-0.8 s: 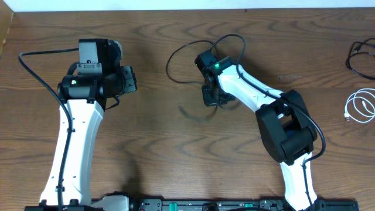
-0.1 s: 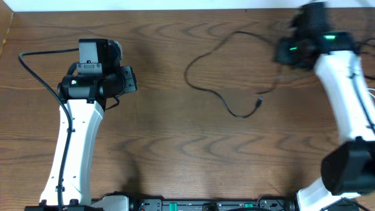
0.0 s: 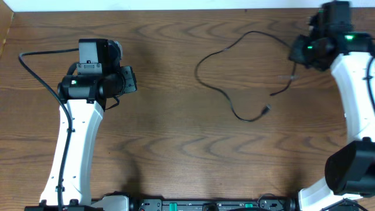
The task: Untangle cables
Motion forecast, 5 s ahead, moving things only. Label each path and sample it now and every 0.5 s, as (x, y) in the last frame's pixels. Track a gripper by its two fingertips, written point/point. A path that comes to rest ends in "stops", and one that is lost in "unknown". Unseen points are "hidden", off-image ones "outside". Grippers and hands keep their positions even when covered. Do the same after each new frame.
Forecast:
long black USB cable: (243, 74) (266, 76) (266, 79) (266, 78) (265, 77) (273, 74) (299, 26) (320, 26) (332, 35) stops
robot's left gripper: (125, 79)/(133, 77) (126, 77)/(134, 76) (134, 70)/(142, 70) (125, 74)/(151, 71) stops
robot's right gripper: (297, 54)/(297, 54) outside (323, 27)/(338, 30) (230, 46)/(242, 51) (213, 48)/(221, 54) (227, 52)/(227, 52) outside outside (346, 15)/(361, 21) (322, 80)/(362, 86) (336, 115)/outside

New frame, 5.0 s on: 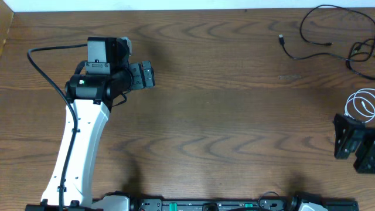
robot's left gripper: (124, 75)/(153, 71) (124, 75)/(153, 71) (124, 75)/(153, 71) (124, 75)/(153, 71) (124, 75)/(153, 71) (120, 74)/(150, 71) (84, 81)/(120, 75) (104, 107)/(137, 109) (110, 118)/(141, 120) stops
robot's right gripper: (336, 115)/outside (305, 106)/(351, 100) (280, 113)/(316, 106) (278, 119)/(311, 116) stops

